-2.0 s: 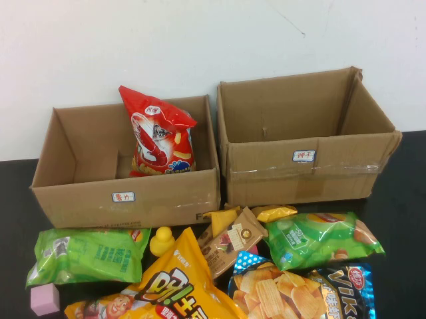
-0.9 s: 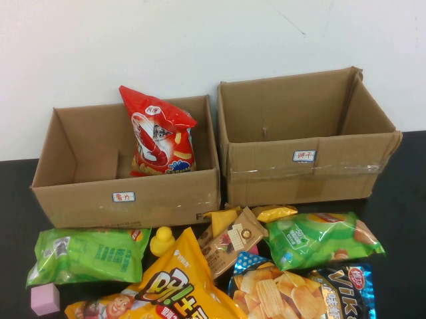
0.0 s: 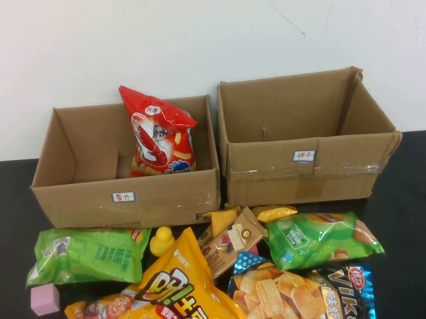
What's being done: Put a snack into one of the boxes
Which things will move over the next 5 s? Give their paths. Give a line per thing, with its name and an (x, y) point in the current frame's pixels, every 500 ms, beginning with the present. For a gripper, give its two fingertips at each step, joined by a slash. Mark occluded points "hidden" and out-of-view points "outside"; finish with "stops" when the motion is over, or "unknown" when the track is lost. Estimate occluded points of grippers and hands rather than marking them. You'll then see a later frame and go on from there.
large yellow chip bag: (161, 296) (161, 296) (161, 296) (161, 296) (161, 296) (161, 296) (161, 296) (161, 299) (160, 298) (121, 201) (71, 81)
robot's left gripper: outside outside outside (20, 205)/(20, 205) outside (47, 242)/(47, 242) (158, 311)/(158, 313) (170, 308)/outside (174, 302)/outside (157, 281)/(173, 312) (52, 31)/(94, 43)

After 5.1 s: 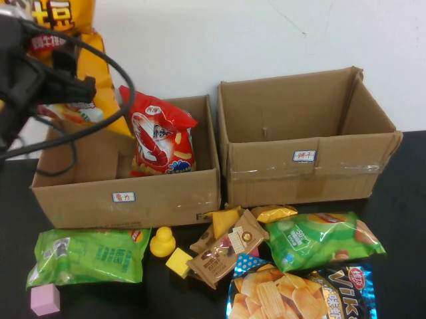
large yellow chip bag: (61, 56) (76, 66) (90, 76) (92, 111) (93, 138) stops
robot's left gripper: (44, 32)/(85, 40) (102, 111)/(130, 112) (80, 65)/(114, 70) (82, 112)/(115, 110) (78, 72)/(101, 74) (34, 152)/(34, 152) outside outside (0, 256)/(0, 256) stops
robot's right gripper: outside outside outside outside outside (396, 160)/(396, 160) (285, 181)/(284, 173) (245, 240)/(230, 199) (230, 265)/(215, 226) (210, 254)/(203, 218) (214, 271)/(202, 237)

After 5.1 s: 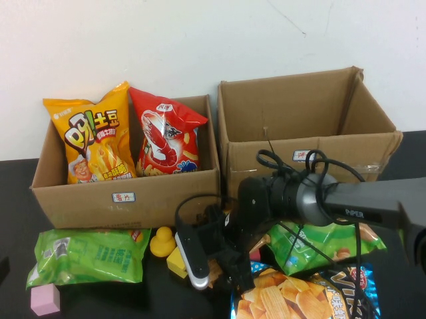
brown biscuit packet: (231, 253) (228, 210) (228, 168) (241, 131) (249, 109) hidden hidden hidden hidden hidden hidden
robot's left gripper: outside outside (5, 263)/(5, 263) (4, 257)/(4, 257) (7, 262)/(7, 262) (12, 271)/(12, 271) (13, 272)/(13, 272) (13, 273)/(13, 273) (13, 273)/(13, 273) (17, 280)/(17, 280) (19, 282)/(19, 282)
robot's right gripper: (214, 272)/(203, 238) (203, 244)/(197, 216) (205, 126)/(217, 98) (273, 61)/(297, 51) (271, 16)/(286, 10) outside outside outside outside outside outside

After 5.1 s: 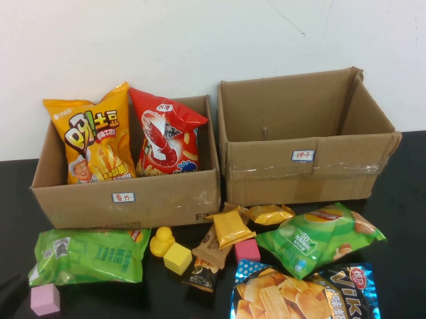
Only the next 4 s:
robot's left gripper: (19, 283)/(19, 283) outside outside outside outside outside stops

